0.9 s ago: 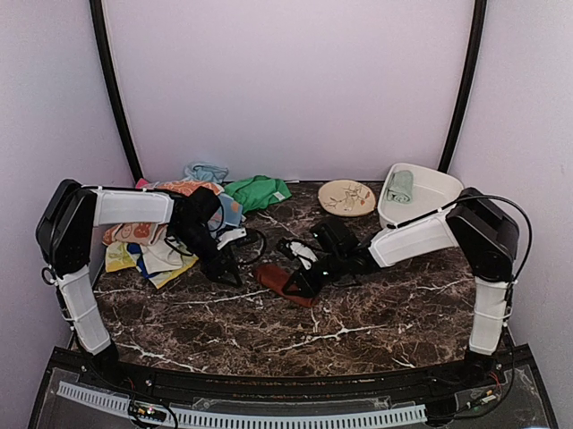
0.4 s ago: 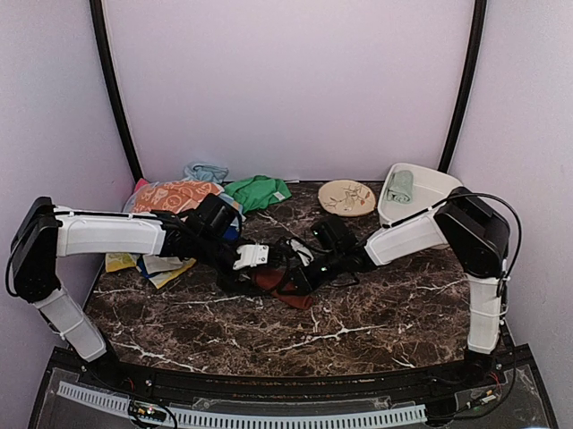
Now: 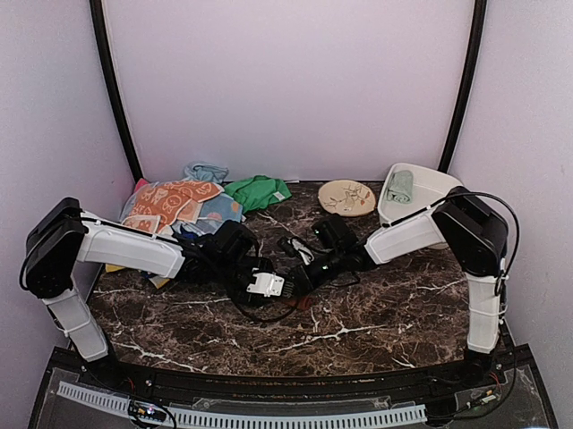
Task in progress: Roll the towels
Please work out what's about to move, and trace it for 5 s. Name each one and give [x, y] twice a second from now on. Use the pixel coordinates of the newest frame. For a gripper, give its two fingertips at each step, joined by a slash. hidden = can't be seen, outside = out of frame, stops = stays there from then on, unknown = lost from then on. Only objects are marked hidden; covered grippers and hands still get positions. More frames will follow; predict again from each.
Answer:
dark red rolled towel: [283, 289] [316, 259] [383, 175] [427, 177] [428, 200] [426, 204] [435, 198] [432, 205] [424, 210] [417, 214] [419, 213]
robot's left gripper: [274, 272]/[267, 300] [247, 229]/[250, 257] [224, 227]/[231, 250] [217, 232]/[226, 252] [219, 242]/[227, 260] [219, 242]/[227, 260] [222, 249]/[230, 266] stops
robot's right gripper: [280, 294]/[283, 292] [317, 255]/[320, 257] [397, 155]/[403, 158] [427, 179]/[434, 180] [425, 197]/[431, 198] [429, 197]/[435, 199] [445, 192]/[451, 194] [428, 209]/[434, 209] [416, 208]/[425, 212] [411, 208]/[427, 215] [412, 210]/[432, 218]

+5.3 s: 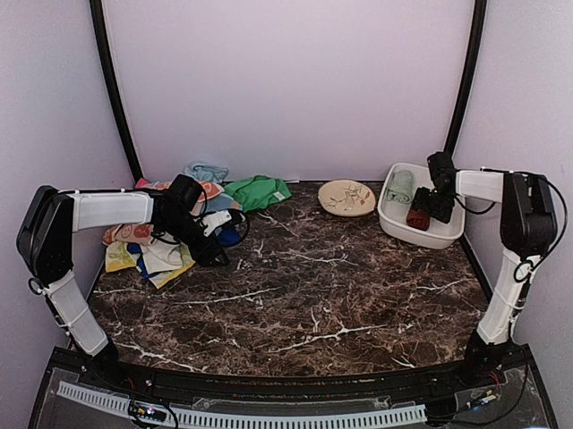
dark red rolled towel: [420, 213] [422, 209] [424, 206] [424, 204] [422, 199] [420, 194] stops
robot's left gripper: [219, 247]/[228, 263] [219, 247]/[227, 263] [218, 247]/[227, 263] [218, 247]/[227, 263] [218, 248]/[227, 263] [217, 247]/[226, 263] [210, 244]/[220, 259] [165, 203]/[187, 218] [147, 233]/[172, 239] [136, 230]/[164, 235] [135, 228]/[163, 233]
robot's right gripper: [416, 208]/[436, 217] [419, 222]/[429, 228] [433, 213]/[445, 219] [431, 216]/[442, 221] [424, 205]/[434, 211] [417, 194]/[425, 202] [410, 196]/[430, 212] [412, 177]/[440, 188] [439, 214]/[468, 226] [440, 229]/[471, 235] [443, 220]/[473, 227]

